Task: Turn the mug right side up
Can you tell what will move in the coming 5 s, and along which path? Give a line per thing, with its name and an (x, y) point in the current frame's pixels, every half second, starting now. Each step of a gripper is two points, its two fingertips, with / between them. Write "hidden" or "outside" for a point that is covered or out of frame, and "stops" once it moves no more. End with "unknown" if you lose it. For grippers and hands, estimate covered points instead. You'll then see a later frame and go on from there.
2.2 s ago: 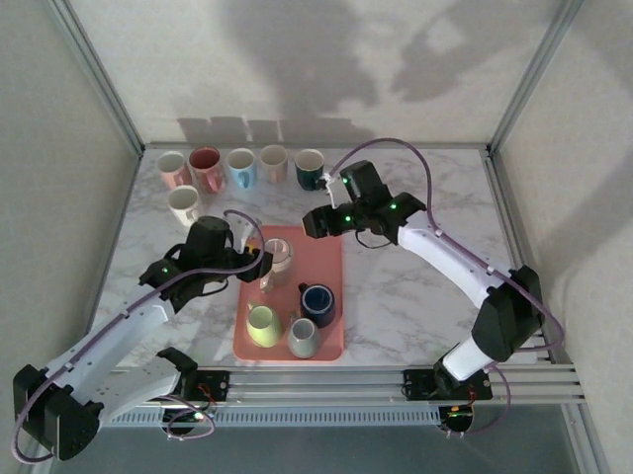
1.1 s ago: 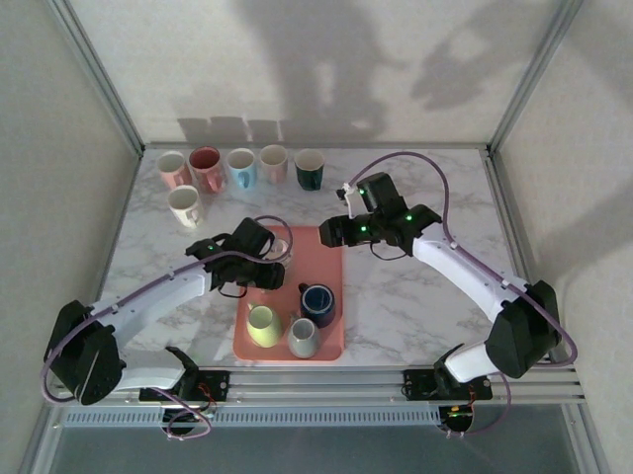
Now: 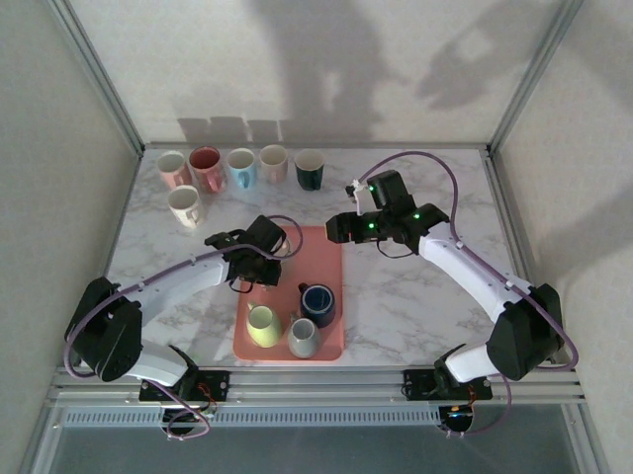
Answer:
pale pink mug with dark interior: (277, 262) (282, 247) (286, 219) (285, 194) (288, 182) (289, 179) (288, 179) (287, 180) (286, 181) (303, 182) (324, 188)
robot's left gripper: (267, 272)/(273, 273) (270, 263)/(276, 264) (276, 236)/(282, 236) (273, 212)/(278, 211) (285, 205)/(288, 204) (287, 202)/(288, 200) (286, 205)/(287, 203) (285, 206)/(286, 204) (283, 207)/(284, 205) (275, 214)/(282, 209) (262, 219)/(276, 217)
robot's right gripper: (328, 232)/(345, 230) (329, 231)/(345, 230) (335, 225)/(351, 225) (331, 223)/(344, 225) (320, 213)/(326, 220) (316, 202)/(319, 210) (304, 207)/(306, 214) (295, 204)/(295, 208) (296, 205)/(297, 208) (309, 201)/(311, 204) (338, 202)/(341, 204)

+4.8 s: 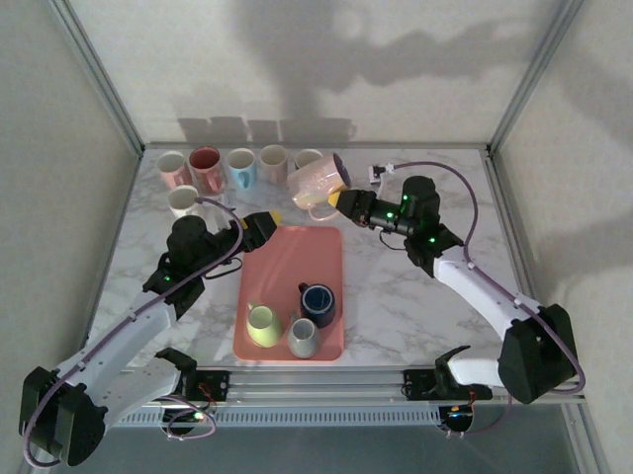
pale pink mug with dark interior: (318, 183) (337, 194) (355, 188) (352, 180) (344, 174) stops
robot's left gripper: (265, 217)/(277, 214) (261, 220)/(276, 219) (262, 221)/(280, 221) (264, 222)/(283, 224) (269, 216)/(289, 219) (270, 216)/(290, 221) (266, 212)/(287, 218) (252, 228)/(275, 229) (245, 236)/(268, 236) (251, 248)/(272, 250) (256, 255)/(276, 255)
robot's right gripper: (330, 199)/(332, 201) (346, 214)/(350, 215) (360, 202)/(366, 202) (355, 194)/(361, 192) (348, 185)/(354, 184) (344, 183)/(350, 182) (341, 176)/(358, 173) (357, 201)/(373, 200) (338, 260)/(355, 257) (332, 287)/(349, 281) (327, 300)/(343, 292)

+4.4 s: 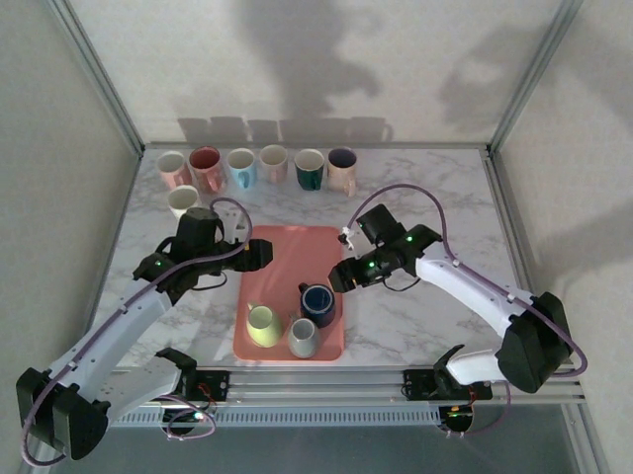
navy blue mug: (318, 305) (318, 305) (318, 305) (315, 296) (312, 284) (312, 275) (312, 266) (313, 263) stops
robot's left gripper: (250, 247)/(271, 248) (257, 251)/(277, 252) (253, 252)/(273, 252) (251, 248)/(271, 248) (253, 241)/(274, 245) (252, 229)/(271, 249) (262, 245)/(270, 270) (281, 244)/(284, 267) (293, 249)/(295, 263) (298, 259)/(298, 266) (299, 260)/(300, 263)
robot's right gripper: (333, 286)/(351, 280) (328, 296)/(344, 289) (328, 302)/(345, 296) (326, 301)/(342, 296) (322, 260)/(337, 255) (327, 235)/(342, 230) (343, 265)/(359, 264) (355, 267)/(371, 270) (361, 267)/(376, 270) (368, 266)/(383, 270) (371, 267)/(385, 272)

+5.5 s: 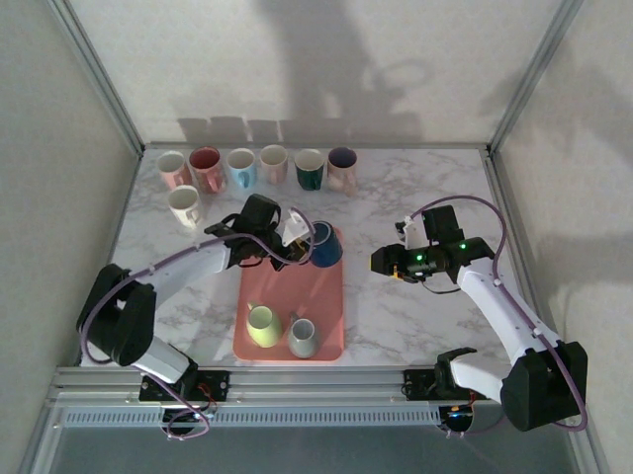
navy blue mug: (323, 244) (320, 234) (304, 213) (297, 204) (293, 199) (293, 199) (293, 198) (293, 198) (294, 201) (306, 204) (332, 209)
robot's left gripper: (302, 249)/(304, 252) (301, 245)/(303, 247) (295, 231)/(297, 231) (288, 225)/(289, 224) (290, 221)/(291, 219) (290, 221)/(291, 219) (291, 220)/(291, 218) (291, 218)/(292, 217) (289, 223)/(293, 216) (270, 229)/(283, 218) (255, 240)/(276, 229)
robot's right gripper: (370, 267)/(384, 272) (367, 263)/(379, 267) (361, 258)/(371, 262) (356, 248)/(362, 254) (337, 237)/(341, 244) (311, 230)/(315, 236) (302, 223)/(304, 228) (299, 220)/(300, 222) (299, 222)/(300, 224) (310, 227)/(312, 229) (336, 231)/(338, 232)

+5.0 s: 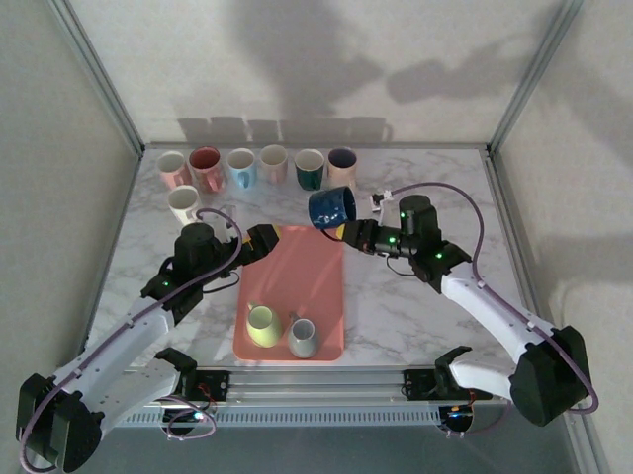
navy blue mug: (332, 209) (365, 198) (367, 192) (369, 186) stops
grey mug: (304, 337) (304, 337) (304, 337) (304, 337) (304, 337) (304, 337) (304, 337) (304, 337) (304, 337) (304, 325) (304, 295)
robot's left gripper: (255, 240)/(276, 230) (249, 241)/(275, 232) (247, 241)/(276, 233) (248, 241)/(277, 235) (247, 242)/(276, 235) (239, 241)/(269, 235) (235, 243)/(267, 244) (246, 251)/(275, 253) (247, 257)/(275, 259) stops
robot's right gripper: (338, 232)/(340, 233) (372, 217)/(377, 217) (380, 205)/(384, 204) (374, 196)/(378, 195) (371, 195)/(378, 195) (375, 196)/(392, 196) (358, 236)/(375, 233) (330, 305)/(343, 296) (311, 331)/(324, 318) (307, 332)/(320, 319) (307, 295)/(323, 286)

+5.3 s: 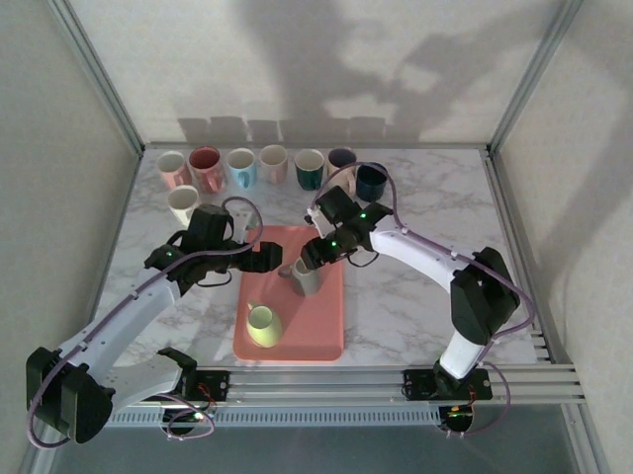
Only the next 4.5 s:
grey mug: (304, 276) (305, 275) (305, 275) (307, 276) (309, 278) (312, 277) (317, 269) (322, 256) (318, 226) (313, 214)
robot's left gripper: (252, 249)/(280, 252) (260, 242)/(276, 272) (271, 252)/(274, 278) (286, 257)/(284, 274) (292, 266)/(290, 275) (296, 268)/(296, 272) (300, 267)/(301, 270) (305, 263)/(307, 264) (306, 237)/(308, 237) (304, 230)/(306, 230)
robot's right gripper: (308, 262)/(325, 254) (336, 258)/(354, 253) (348, 265)/(365, 262) (354, 265)/(371, 264) (356, 263)/(372, 263) (359, 261)/(375, 261) (361, 261)/(377, 262) (362, 264)/(377, 264) (355, 261)/(368, 264) (349, 254)/(357, 258)

